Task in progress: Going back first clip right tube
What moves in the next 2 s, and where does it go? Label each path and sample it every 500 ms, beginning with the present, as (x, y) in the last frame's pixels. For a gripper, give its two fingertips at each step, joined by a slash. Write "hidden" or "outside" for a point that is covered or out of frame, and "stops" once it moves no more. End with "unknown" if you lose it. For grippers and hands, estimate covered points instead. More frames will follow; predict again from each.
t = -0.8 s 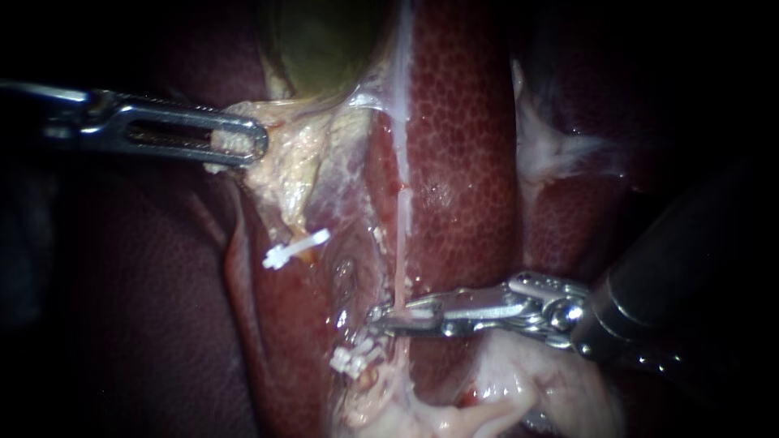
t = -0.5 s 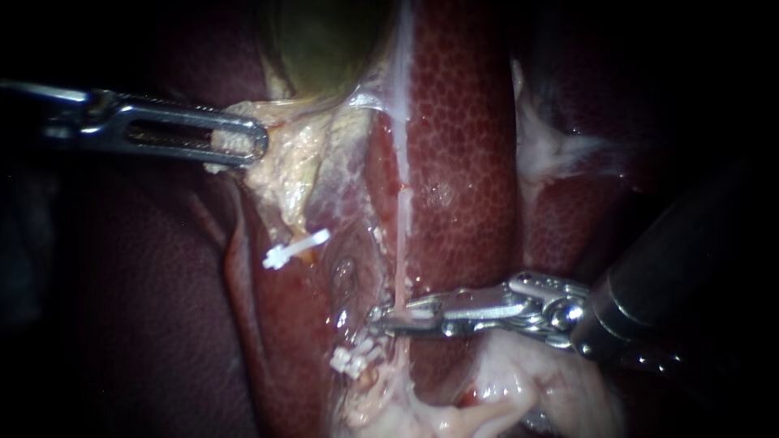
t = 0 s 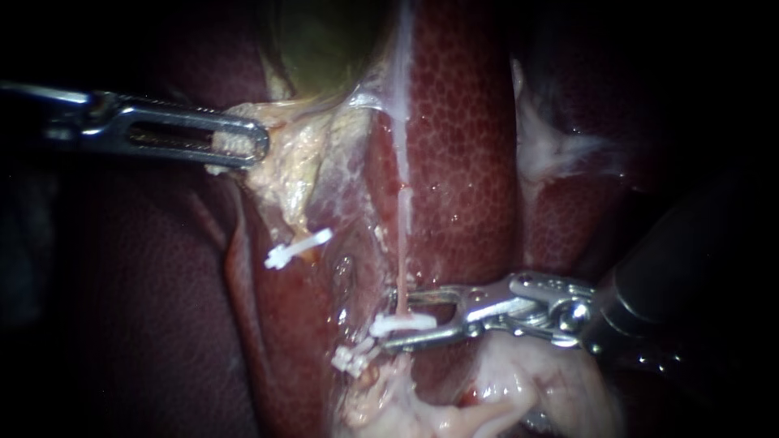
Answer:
green gallbladder with pale neck tissue: (315, 92) (316, 95) (324, 92) (331, 90) (338, 88)
white surgical clip: (298, 248) (299, 251) (321, 251) (342, 251) (363, 252)
left gripper: (268, 137)/(265, 147) (270, 140)/(268, 150) (298, 154)/(295, 163) (325, 167)/(322, 177) (353, 181)/(349, 191)
right gripper: (388, 301)/(376, 347) (446, 248)/(442, 313) (457, 236)/(455, 304) (468, 224)/(469, 296) (480, 212)/(482, 287)

